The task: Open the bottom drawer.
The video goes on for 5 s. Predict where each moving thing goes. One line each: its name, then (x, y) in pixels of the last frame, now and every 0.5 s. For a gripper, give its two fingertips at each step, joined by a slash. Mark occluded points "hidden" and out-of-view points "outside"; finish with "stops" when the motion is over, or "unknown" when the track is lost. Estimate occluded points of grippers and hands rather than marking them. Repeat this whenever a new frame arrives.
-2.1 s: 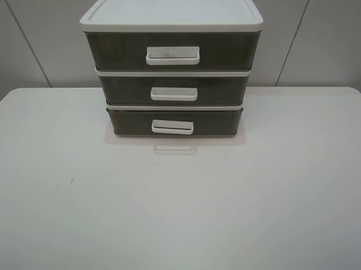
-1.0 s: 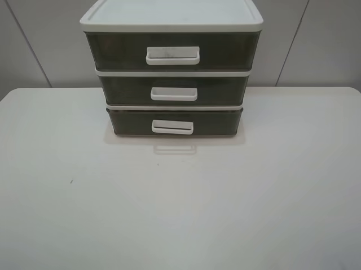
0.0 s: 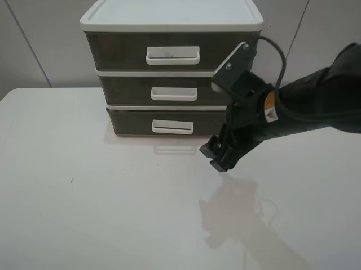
translucent brown drawer with white handle: (174, 120) (174, 120) (174, 120) (174, 120) (174, 120) (174, 120) (174, 120) (174, 120) (174, 120) (173, 123) (173, 129)
black robot gripper: (201, 150)/(213, 138) (194, 190)/(202, 131) (189, 185)/(183, 129) (177, 178)/(177, 122) (170, 170)/(177, 117) (174, 161)/(181, 114) (175, 160)/(181, 117) (174, 158)/(179, 118) (175, 141)/(178, 124) (175, 140)/(176, 134) (174, 151)/(175, 145)

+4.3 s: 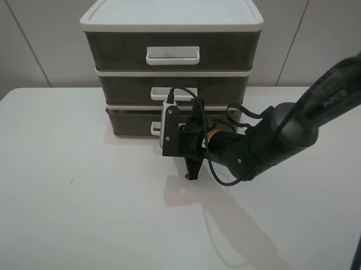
translucent brown drawer with white handle: (174, 121) (173, 127) (172, 132) (172, 137) (172, 140) (172, 144) stops
black robot gripper: (175, 134)/(177, 129) (175, 146)/(176, 140) (174, 158)/(175, 152) (173, 167)/(175, 159) (174, 175)/(175, 163) (174, 182)/(175, 168) (195, 167)/(195, 153) (224, 143)/(223, 130) (253, 118)/(251, 108) outside outside

